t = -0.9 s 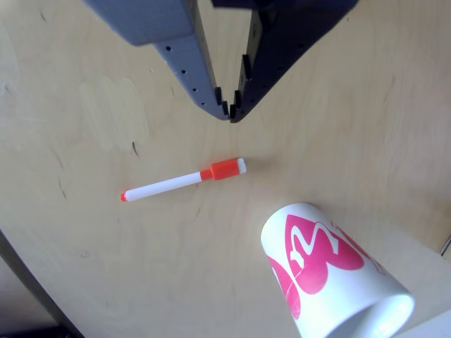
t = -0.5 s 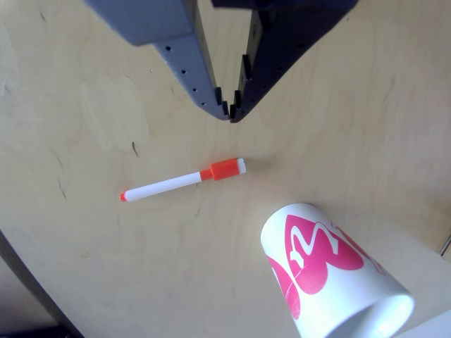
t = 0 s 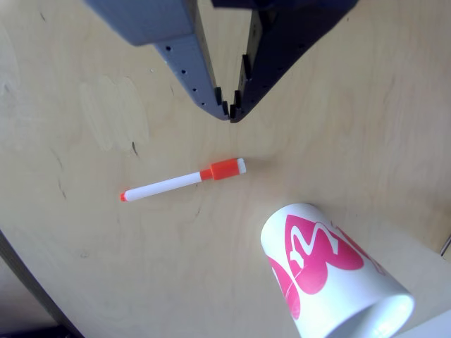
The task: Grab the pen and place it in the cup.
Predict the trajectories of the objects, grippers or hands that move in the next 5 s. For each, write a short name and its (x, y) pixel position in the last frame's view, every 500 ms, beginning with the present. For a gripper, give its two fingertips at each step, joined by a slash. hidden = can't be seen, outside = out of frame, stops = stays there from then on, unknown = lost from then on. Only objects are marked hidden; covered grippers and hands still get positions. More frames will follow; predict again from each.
white marker pen with red cap: (185, 180) (185, 180) (185, 181) (185, 181) (180, 176) (187, 177) (204, 176) (213, 165) (221, 160) (224, 152) (224, 144)
grey and black gripper: (228, 119)/(233, 122) (228, 119)/(233, 122) (228, 119)/(233, 122) (228, 119)/(233, 122) (228, 119)/(233, 122) (222, 120)/(233, 122) (202, 123)/(233, 122) (191, 124)/(233, 122) (191, 124)/(233, 122) (191, 124)/(233, 122) (205, 123)/(233, 122)

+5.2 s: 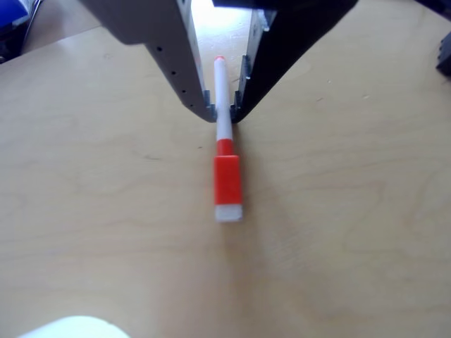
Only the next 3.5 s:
grey and black gripper: (214, 122)/(233, 122) (214, 122)/(233, 122) (214, 122)/(233, 122) (214, 122)/(233, 122) (214, 122)/(233, 122) (212, 121)/(233, 122) (203, 122)/(233, 122) (195, 123)/(233, 122)

